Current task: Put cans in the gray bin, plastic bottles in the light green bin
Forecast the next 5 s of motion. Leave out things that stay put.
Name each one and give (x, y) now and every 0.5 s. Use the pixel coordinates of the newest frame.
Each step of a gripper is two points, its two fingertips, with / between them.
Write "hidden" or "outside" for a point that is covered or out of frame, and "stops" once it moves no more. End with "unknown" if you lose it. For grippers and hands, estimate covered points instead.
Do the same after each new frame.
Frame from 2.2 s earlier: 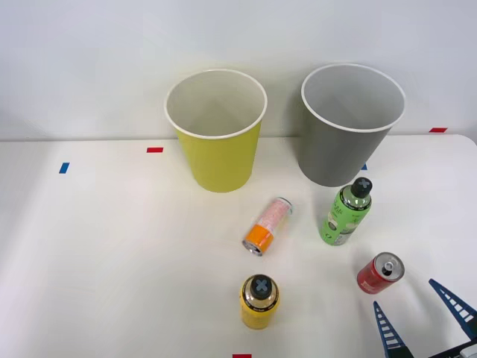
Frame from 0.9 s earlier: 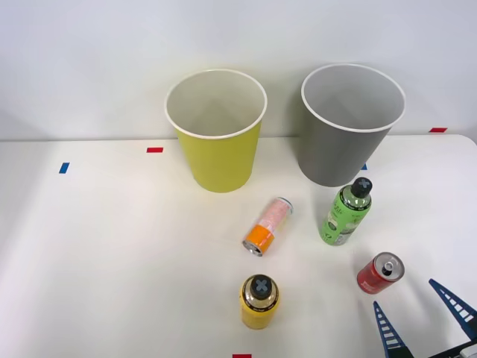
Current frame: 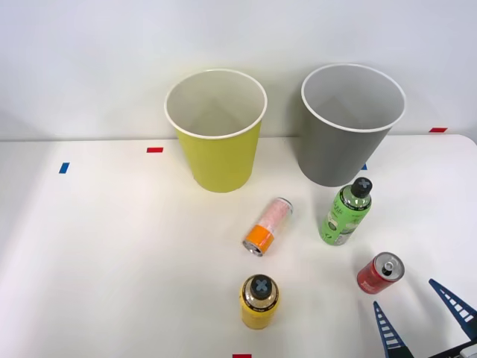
red soda can: (381, 273) (381, 273) (381, 273) (381, 273) (381, 273) (381, 273) (381, 273) (390, 267) (399, 261) (409, 244) (418, 179)
robot's right gripper: (378, 305)/(430, 284) (378, 305)/(430, 284) (379, 312)/(430, 297) (369, 312)/(417, 296) (368, 293)/(420, 280) (351, 275)/(400, 264) (352, 264)/(399, 254) (373, 259)/(384, 256) (388, 260)/(389, 259) (397, 231)/(398, 231) (421, 164)/(422, 164)

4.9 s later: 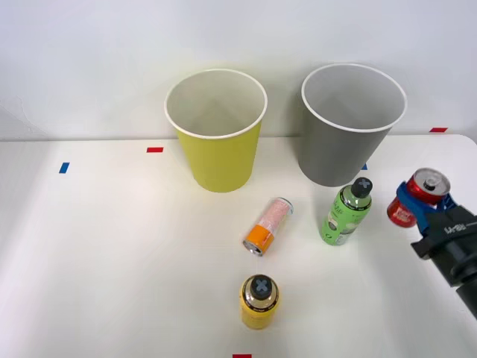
red soda can: (419, 198) (415, 128) (395, 74) (382, 57) hidden hidden hidden hidden hidden hidden hidden
robot's right gripper: (411, 181)/(412, 180) (412, 109)/(413, 108) (387, 50)/(388, 50) (376, 43)/(377, 43) (367, 44)/(377, 42) (338, 56)/(387, 45) (343, 65)/(393, 53) (396, 94)/(451, 84) (431, 173)/outside (419, 227)/(468, 238) (402, 256)/(453, 260)

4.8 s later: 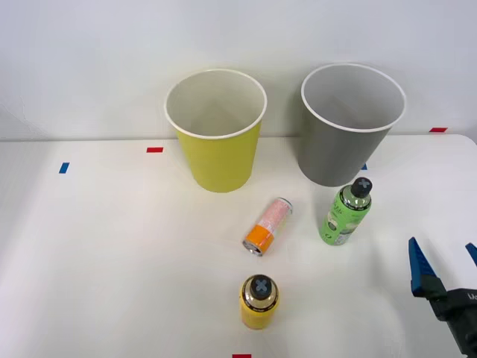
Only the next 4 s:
robot's right gripper: (415, 244)/(467, 249) (389, 264)/(441, 262) (384, 269)/(436, 262) (369, 273)/(414, 262) (362, 291)/(405, 272) (365, 305)/(410, 284) (371, 318)/(416, 298) stops

